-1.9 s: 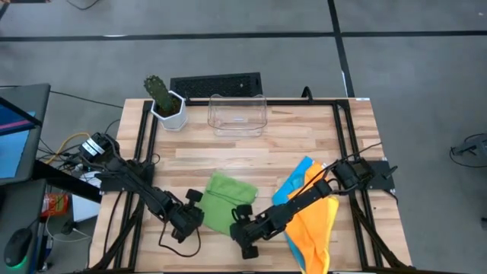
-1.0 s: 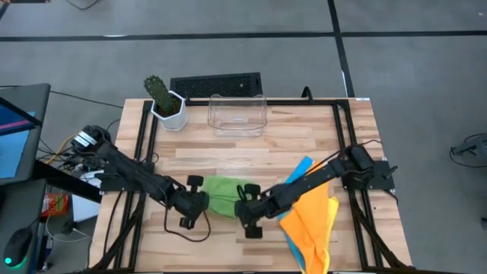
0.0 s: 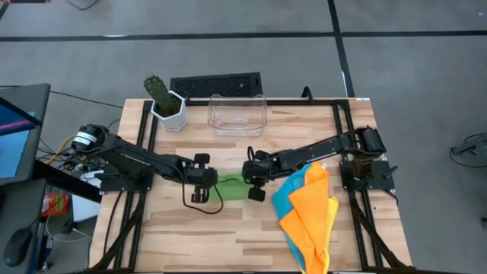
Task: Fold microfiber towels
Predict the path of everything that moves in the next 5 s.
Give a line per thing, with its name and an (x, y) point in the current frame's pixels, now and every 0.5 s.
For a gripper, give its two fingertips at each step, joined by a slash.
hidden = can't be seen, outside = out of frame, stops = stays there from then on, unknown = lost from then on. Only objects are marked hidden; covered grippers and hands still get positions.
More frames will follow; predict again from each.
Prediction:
green microfiber towel: (228, 186) (229, 183) (230, 183) (230, 183) (233, 183) (238, 182) (240, 182) (240, 182) (239, 181) (241, 169) (237, 142)
robot's left gripper: (212, 180)/(212, 180) (215, 173)/(215, 178) (216, 162)/(217, 170) (212, 179)/(212, 180) (215, 177)/(216, 177) (221, 177)/(221, 177) (222, 177)/(222, 177) (222, 177)/(223, 177) (222, 179)/(223, 180) (218, 182)/(218, 182) (204, 165)/(204, 166)
robot's right gripper: (250, 179)/(250, 178) (253, 175)/(254, 169) (241, 183)/(243, 174) (244, 189)/(246, 181) (252, 180)/(256, 173) (257, 185)/(267, 177) (263, 184)/(274, 176) (264, 184)/(275, 177) (258, 183)/(264, 180) (259, 169)/(259, 168) (243, 133)/(243, 133)

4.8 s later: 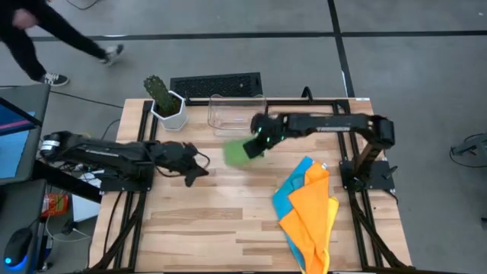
green microfiber towel: (243, 151) (228, 128) (223, 108) (227, 105) (230, 112) (231, 117) (232, 119) (239, 119) (244, 119) stops
robot's left gripper: (208, 173)/(208, 173) (200, 160)/(200, 160) (199, 161)/(199, 161) (199, 159)/(199, 159) (199, 159)/(199, 159) (199, 158)/(199, 158) (198, 157)/(198, 157) (198, 156)/(198, 156) (197, 156)/(197, 156) (197, 156)/(197, 156) (201, 143)/(201, 143)
robot's right gripper: (253, 147)/(254, 147) (229, 115)/(230, 115) (223, 96)/(224, 96) (233, 101)/(234, 101) (229, 106)/(229, 106) (224, 106)/(224, 106) (243, 114)/(243, 114) (252, 112)/(256, 107) (242, 111)/(245, 107) (241, 121)/(241, 120) (237, 115)/(237, 115)

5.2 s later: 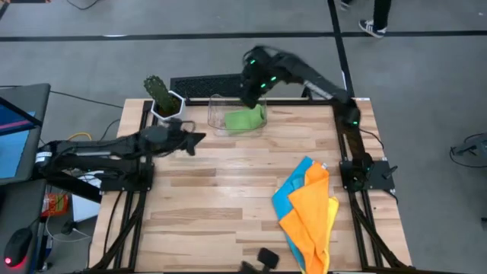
green microfiber towel: (245, 119) (245, 119) (245, 119) (240, 118) (239, 118) (239, 118) (239, 118) (240, 118) (248, 121) (266, 122) (264, 130)
clear plastic bin: (237, 115) (237, 115) (237, 115) (232, 114) (231, 114) (231, 114) (231, 114) (233, 115) (243, 117) (262, 118) (261, 125)
robot's left gripper: (207, 134)/(207, 134) (230, 118)/(230, 118) (232, 119)/(232, 119) (220, 115)/(220, 115) (221, 97)/(221, 97) (201, 81)/(201, 81) (199, 80)/(201, 81) (198, 83)/(199, 84) (198, 84)/(199, 84) (199, 86)/(201, 87) (203, 91)/(204, 92)
robot's right gripper: (247, 96)/(248, 95) (277, 76)/(278, 75) (289, 73)/(290, 73) (288, 76)/(289, 75) (297, 89)/(298, 88) (267, 106)/(273, 103) (260, 109)/(267, 106) (257, 113)/(261, 111) (266, 102)/(266, 102) (285, 96)/(285, 95) (283, 102)/(283, 102)

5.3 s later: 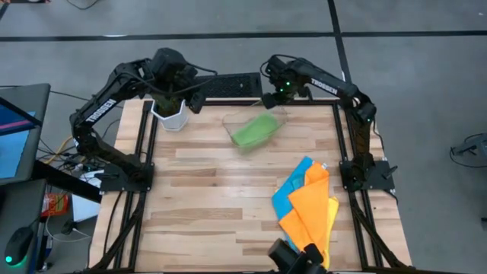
green microfiber towel: (255, 131) (250, 132) (250, 133) (253, 131) (258, 126) (256, 129) (259, 126) (259, 126) (259, 125) stops
clear plastic bin: (254, 126) (252, 128) (252, 129) (253, 126) (260, 121) (259, 123) (262, 120) (262, 120) (262, 119) (262, 117) (263, 115)
robot's left gripper: (204, 95)/(205, 96) (201, 99)/(202, 100) (199, 103)/(200, 104) (200, 104)/(201, 104) (200, 104)/(201, 105) (200, 109)/(201, 110) (197, 107)/(199, 108) (210, 114)/(210, 116) (245, 145)/(245, 146) (243, 141)/(244, 142) (235, 127)/(236, 128)
robot's right gripper: (277, 105)/(280, 104) (263, 110)/(268, 105) (250, 134)/(251, 132) (258, 125)/(259, 125) (251, 117)/(252, 116) (248, 137)/(249, 136) (245, 126)/(246, 125) (280, 126)/(281, 125) (291, 140)/(291, 140) (292, 134)/(293, 133) (294, 144)/(295, 144)

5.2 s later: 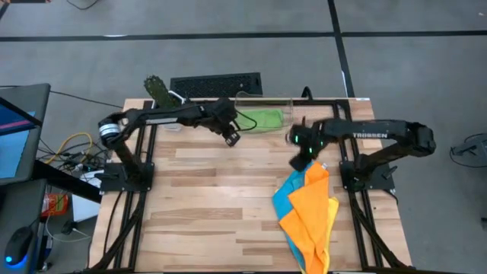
orange microfiber towel: (308, 217) (308, 217) (308, 217) (308, 217) (306, 216) (299, 217) (296, 217) (293, 216) stops
robot's left gripper: (233, 131)/(234, 132) (230, 137)/(232, 140) (219, 142)/(222, 147) (209, 147)/(212, 153) (211, 146)/(214, 152) (257, 171)/(257, 178) (267, 199)/(265, 207) (272, 191)/(271, 199) stops
robot's right gripper: (301, 165)/(302, 164) (301, 190)/(303, 186) (291, 208)/(296, 202) (293, 201)/(297, 197) (295, 198)/(295, 197) (290, 211)/(290, 211) (290, 210)/(290, 209) (284, 204)/(284, 204) stops

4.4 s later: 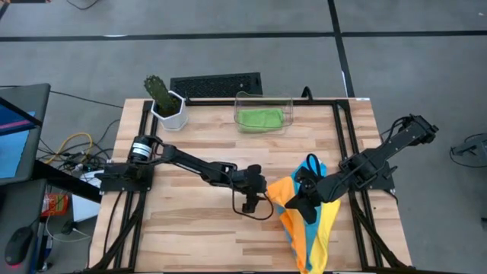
orange microfiber towel: (290, 215) (290, 215) (290, 215) (288, 214) (263, 200) (237, 149) (226, 153) (237, 185) (238, 189) (238, 191) (239, 193)
robot's left gripper: (266, 191)/(265, 199) (271, 190)/(270, 198) (274, 188)/(274, 196) (262, 187)/(262, 187) (227, 165)/(227, 165) (201, 124)/(201, 124) (189, 154)/(189, 154) (193, 199)/(193, 199) (198, 201)/(198, 201) (203, 211)/(203, 211) (203, 215)/(203, 215)
robot's right gripper: (286, 207)/(286, 206) (286, 207)/(286, 206) (285, 207)/(285, 207) (284, 207)/(284, 206) (269, 180)/(269, 180) (258, 132)/(258, 132) (252, 164)/(252, 164) (258, 213)/(258, 212) (261, 223)/(261, 222) (261, 232)/(263, 223) (256, 230)/(259, 221)

